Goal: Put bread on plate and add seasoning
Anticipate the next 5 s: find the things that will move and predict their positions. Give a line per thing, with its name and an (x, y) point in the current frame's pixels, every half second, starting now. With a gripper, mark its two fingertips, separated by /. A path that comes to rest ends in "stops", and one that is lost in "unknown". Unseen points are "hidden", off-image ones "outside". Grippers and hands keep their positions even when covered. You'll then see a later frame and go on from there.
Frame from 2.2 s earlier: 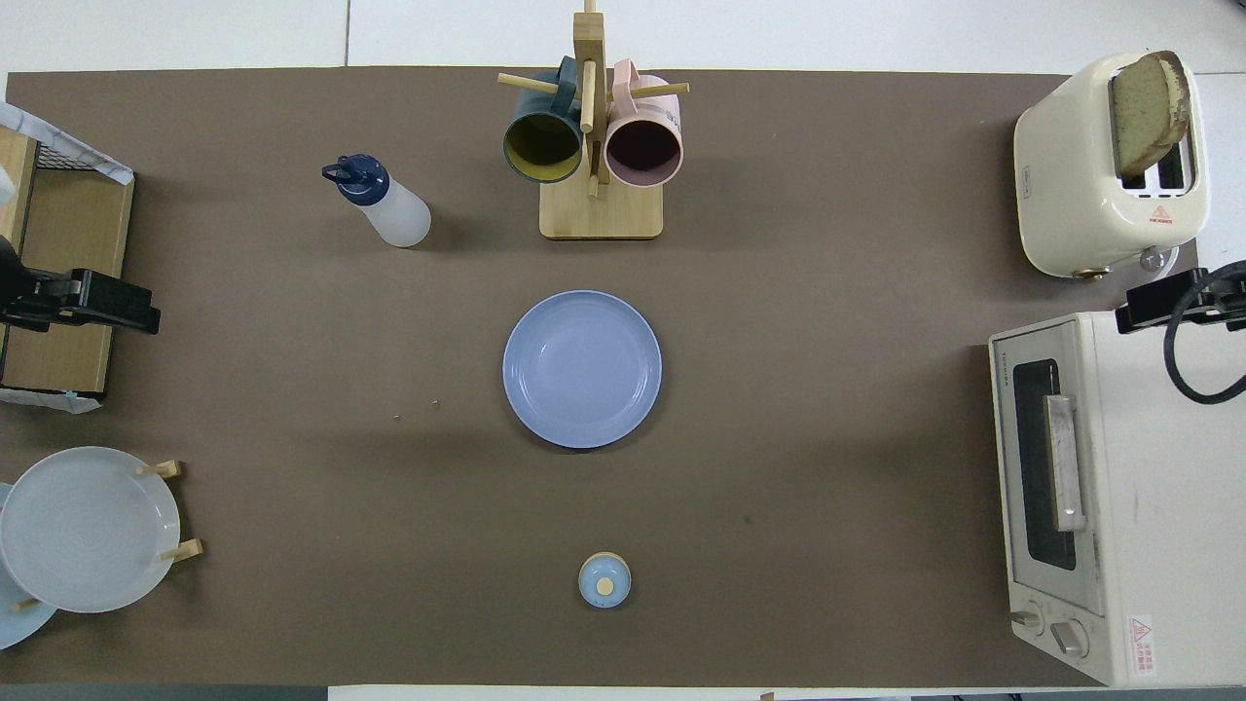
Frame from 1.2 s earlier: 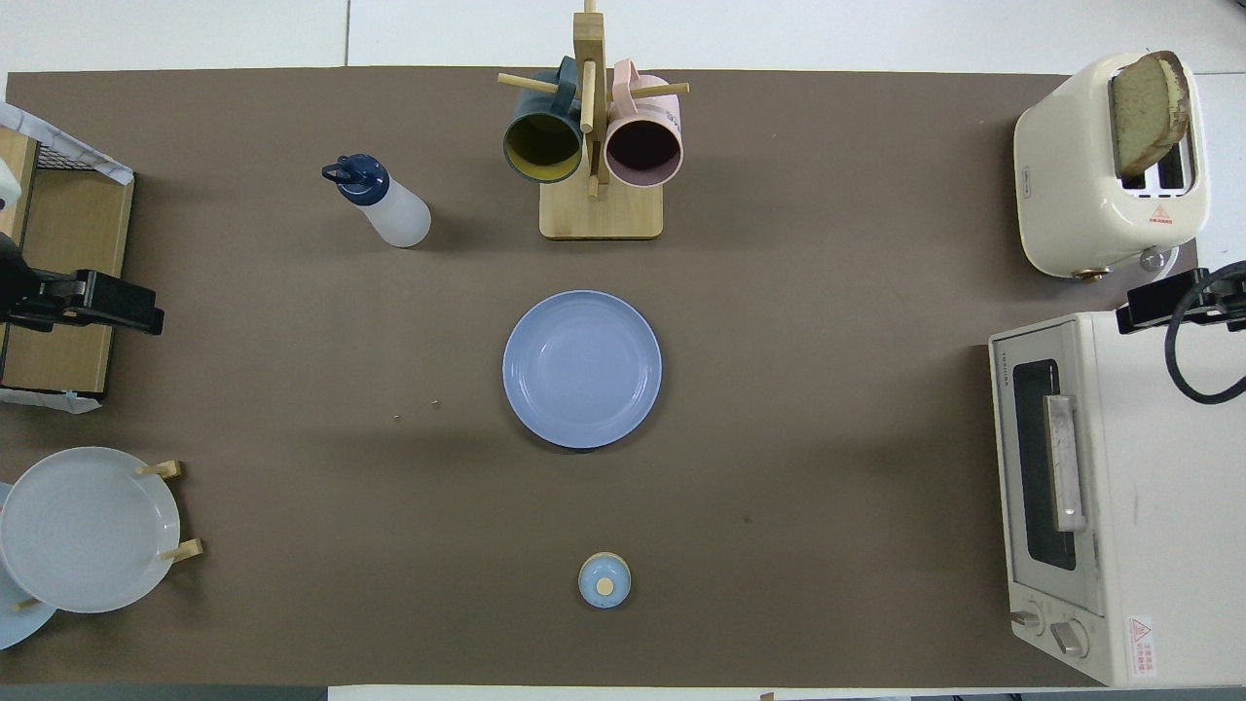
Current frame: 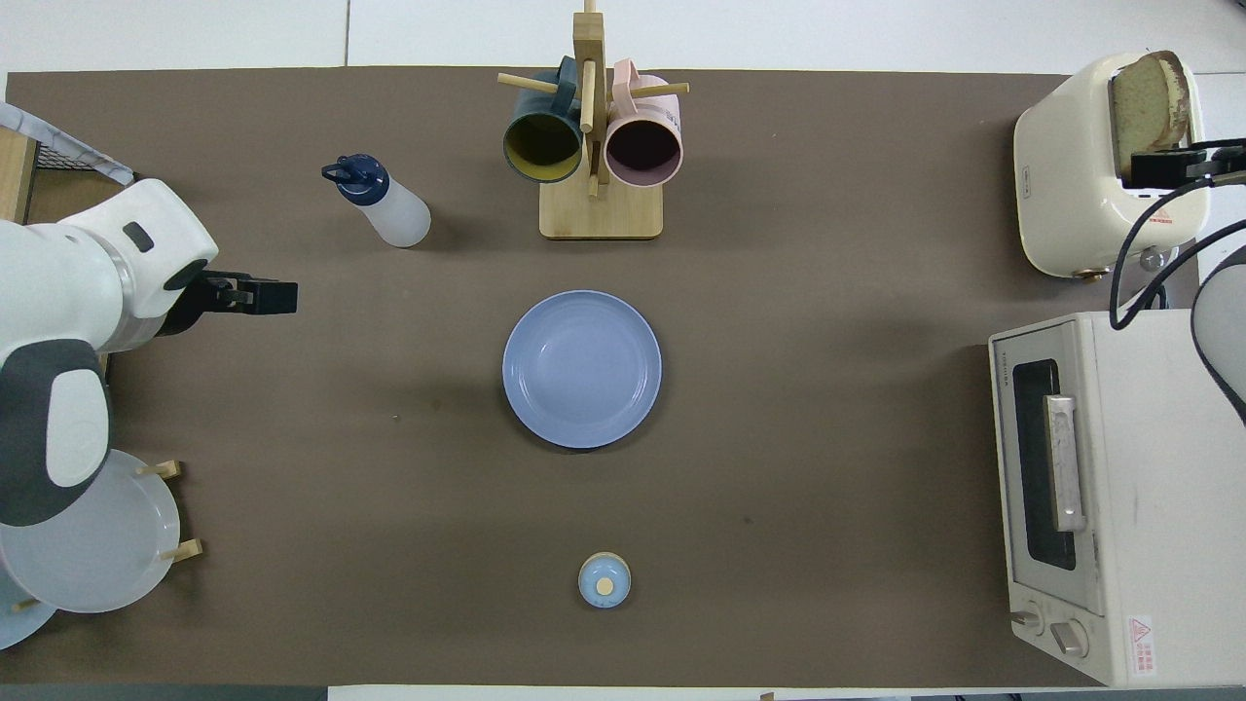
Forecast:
slice of bread: (1149, 115) (1149, 115) (1150, 114) (1134, 114) (1048, 117) (849, 230) (674, 328) (595, 337) (571, 346) (553, 363) (561, 368)
robot's left gripper: (285, 287)/(197, 278) (340, 285)/(262, 280) (382, 283)/(312, 278) (421, 284)/(355, 282) (420, 269)/(353, 270) (429, 253)/(361, 255) (430, 235)/(361, 237) (436, 227)/(368, 228) (429, 218)/(361, 219) (422, 201)/(353, 202) (418, 191)/(349, 194)
robot's right gripper: outside/(1142, 158) (1230, 124)/(1131, 139) (1213, 115)/(1162, 129) (1195, 107)/(1185, 110) (1112, 98)/(1104, 101) (877, 217)/(869, 219) (687, 334)/(680, 335) (599, 353)/(593, 353) (581, 366)/(575, 367) (567, 385)/(561, 386) (580, 397)/(574, 398)

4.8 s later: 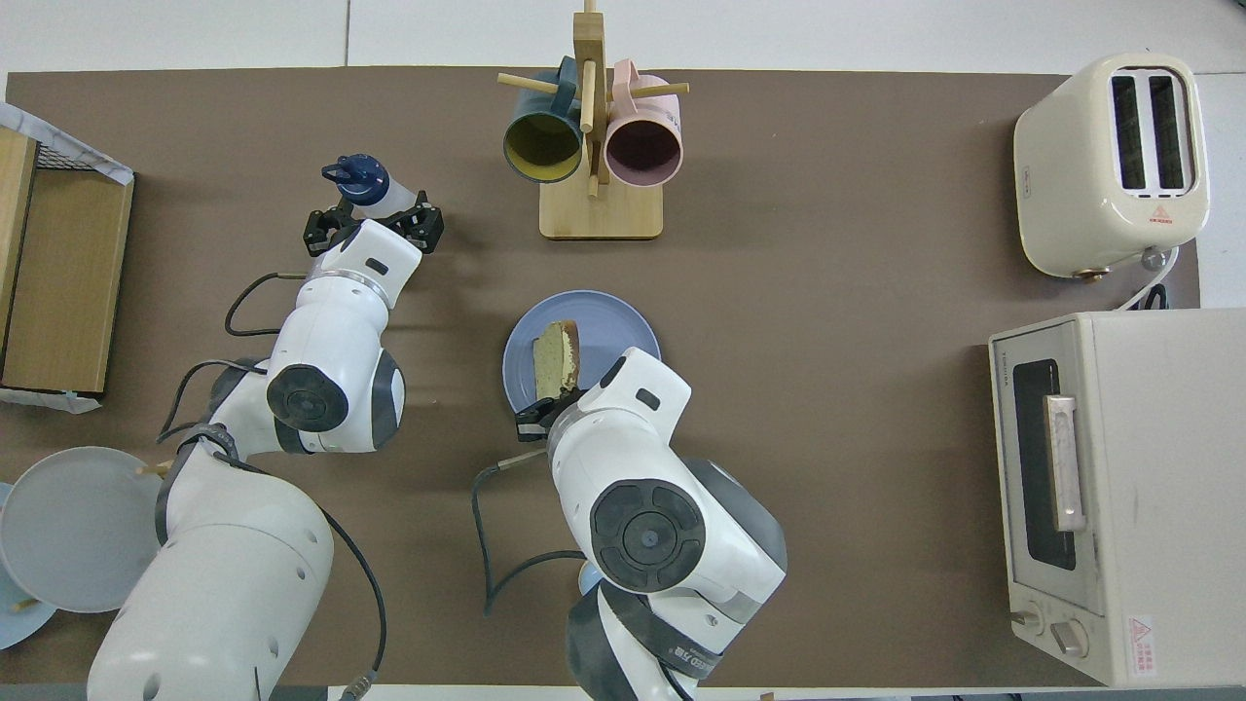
slice of bread: (557, 366) (568, 371) (582, 373) (592, 379) (609, 383) stops
squeeze bottle with blue cap: (384, 203) (382, 201) (382, 201) (381, 200) (379, 198) (375, 189) (363, 160) (349, 139) (348, 155) (352, 197) (356, 257)
robot's left gripper: (419, 192)/(350, 195) (416, 193)/(347, 196) (418, 193)/(349, 197) (416, 192)/(362, 195) (410, 191)/(371, 193) (405, 185)/(370, 187) (395, 162)/(360, 166) (383, 143)/(347, 148) (386, 166)/(349, 170) (385, 222)/(346, 216) (388, 294)/(356, 271)
robot's right gripper: (571, 392)/(566, 393) (591, 396)/(586, 397) (620, 389)/(614, 389) (630, 397)/(625, 397) (652, 402)/(646, 401) (659, 399)/(654, 398) (684, 397)/(634, 383) (678, 398)/(605, 380) (655, 379)/(575, 359) (666, 354)/(582, 325) (646, 357)/(558, 320)

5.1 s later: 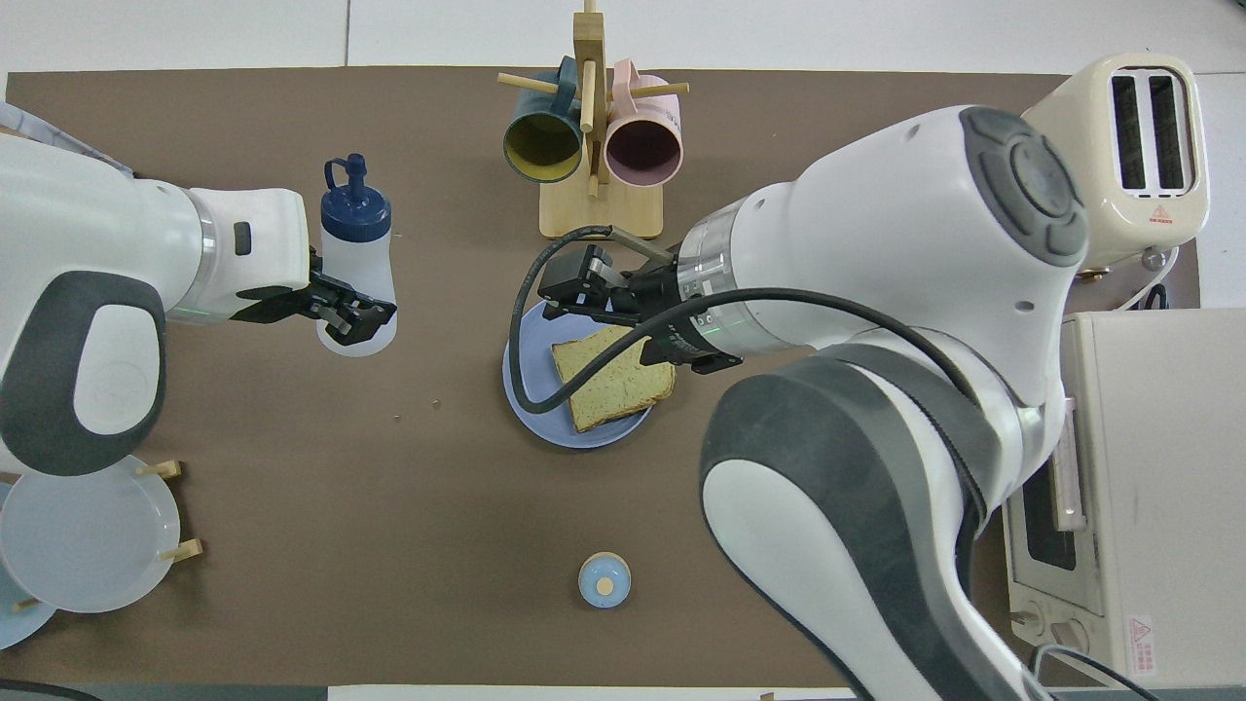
squeeze bottle with blue cap: (356, 269) (364, 332) (383, 372) stops
robot's left gripper: (384, 307)/(354, 281) (374, 375)/(357, 338) (377, 414)/(370, 371) (386, 418)/(382, 374) stops
robot's right gripper: (641, 351)/(554, 309) (614, 342)/(523, 290) (504, 363)/(401, 317) (498, 371)/(390, 347) (496, 331)/(401, 308) (461, 339)/(387, 324) (441, 336)/(407, 329) (438, 339)/(413, 334) stops

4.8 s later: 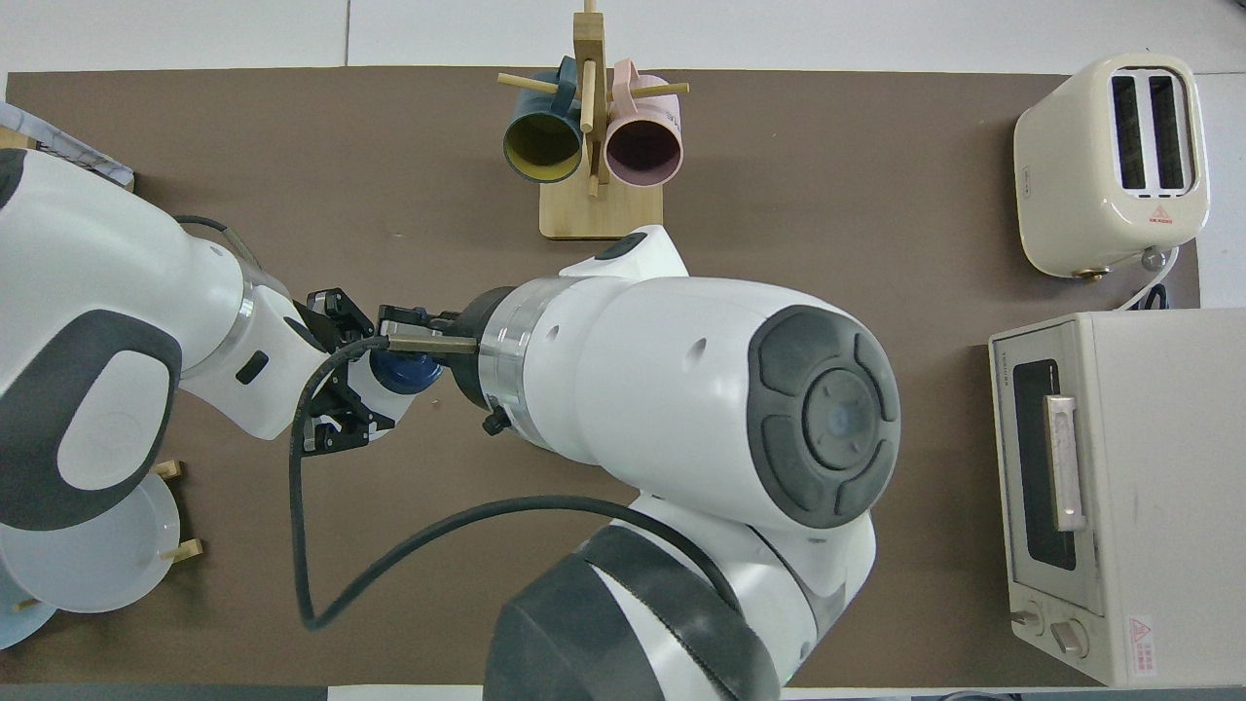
squeeze bottle with blue cap: (386, 382) (386, 382) (384, 376) (376, 364) (372, 358) (385, 368) (391, 373) (392, 372) (393, 360) (384, 345) (356, 315)
robot's left gripper: (383, 418)/(384, 373) (383, 418)/(384, 373) (382, 414)/(382, 368) (375, 405)/(374, 359) (372, 399)/(370, 354) (381, 407)/(380, 361) (387, 412)/(386, 366) (387, 414)/(386, 369) (392, 405)/(385, 361) (394, 385)/(378, 346) (380, 346)/(353, 316)
robot's right gripper: (445, 334)/(419, 329) (439, 332)/(423, 329) (436, 326)/(421, 321) (426, 307)/(414, 297) (423, 295)/(413, 283) (427, 258)/(420, 247) (437, 262)/(418, 232) (559, 292)/(484, 231) (839, 279)/(754, 265) (1104, 333)/(998, 328) (1156, 335)/(1050, 338)

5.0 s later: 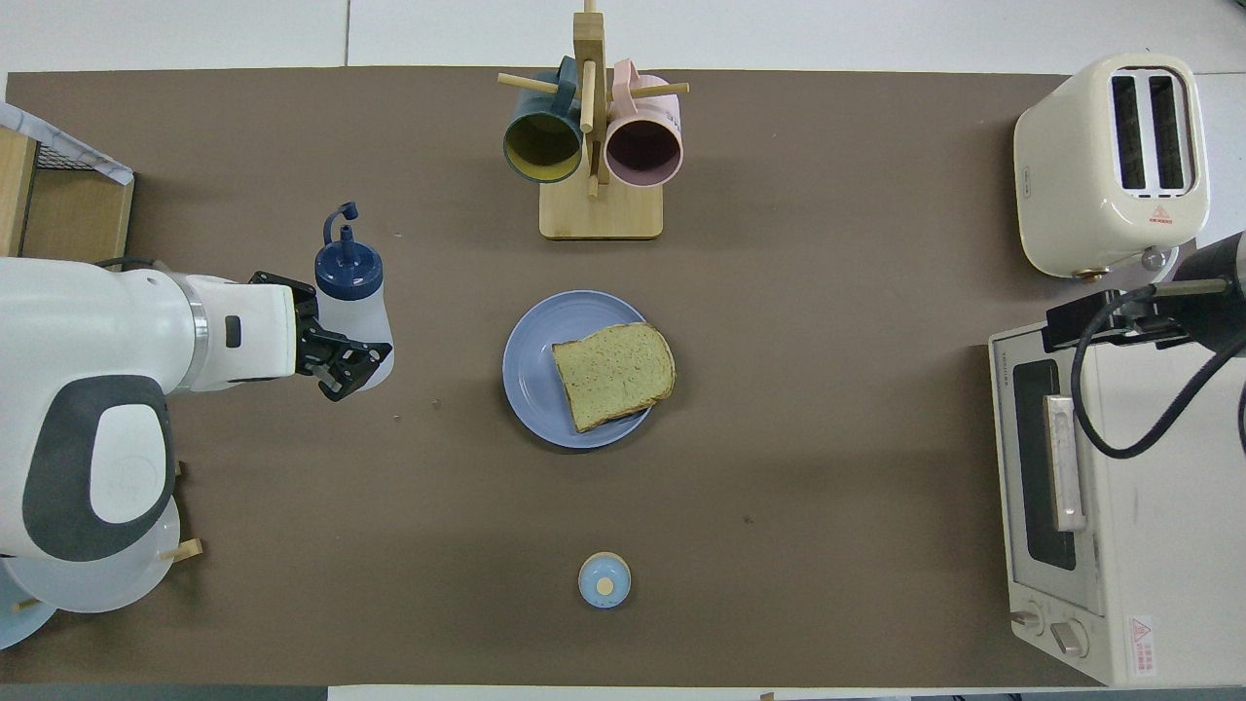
squeeze bottle with blue cap: (354, 313) (356, 283) (368, 269) (366, 271) (388, 281) (398, 284) (401, 284) (436, 286) (480, 308) (496, 366) (496, 409)
robot's left gripper: (380, 344)/(353, 315) (391, 302)/(355, 284) (406, 274)/(369, 263) (398, 261)/(360, 253) (414, 269)/(377, 262) (422, 274)/(387, 267) (424, 275)/(389, 269) (443, 268)/(408, 261) (496, 320)/(463, 295) (489, 420)/(467, 381) (452, 446)/(443, 403)

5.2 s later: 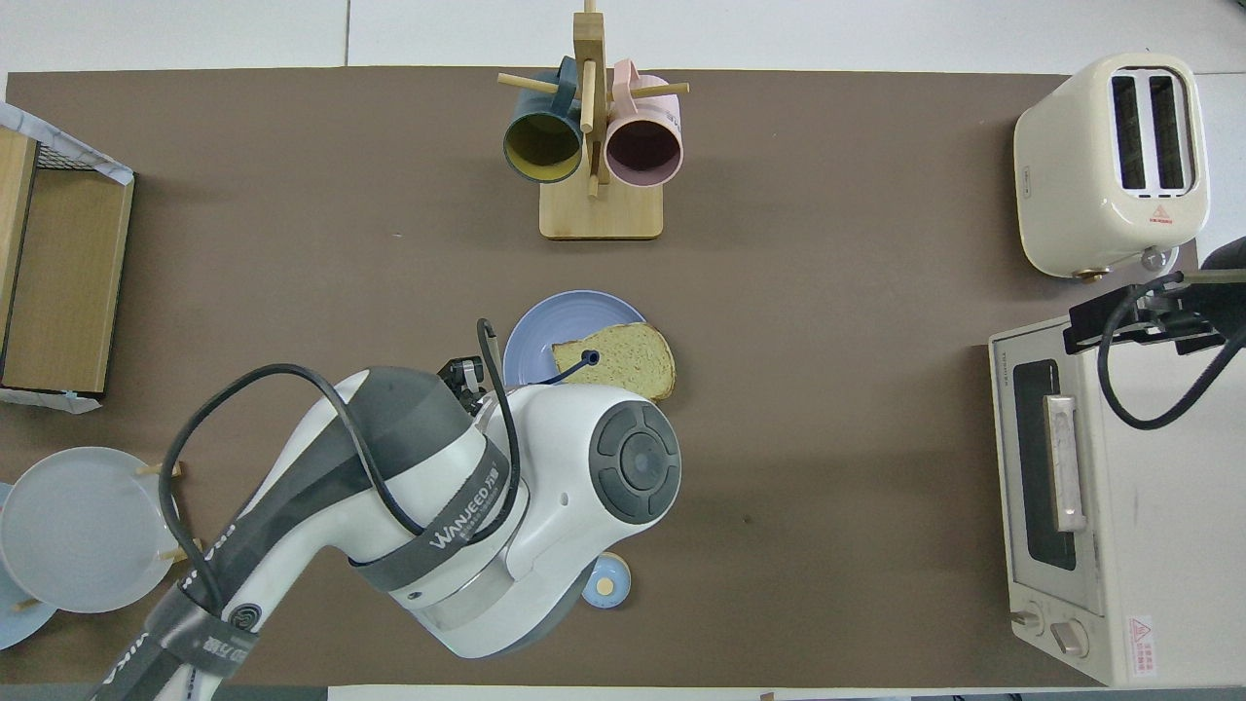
squeeze bottle with blue cap: (495, 421) (475, 421) (439, 381) (453, 382) (488, 399) (443, 363) (430, 344) (491, 379) (453, 353) (433, 334) (479, 370)
robot's left gripper: (444, 448)/(437, 405) (437, 447)/(437, 405) (377, 388)/(382, 347) (378, 373)/(383, 330) (457, 435)/(465, 393) (359, 353)/(361, 310) (355, 337)/(358, 295) (460, 410)/(468, 367) (367, 345)/(368, 302) (382, 345)/(384, 303) (435, 380)/(428, 340)

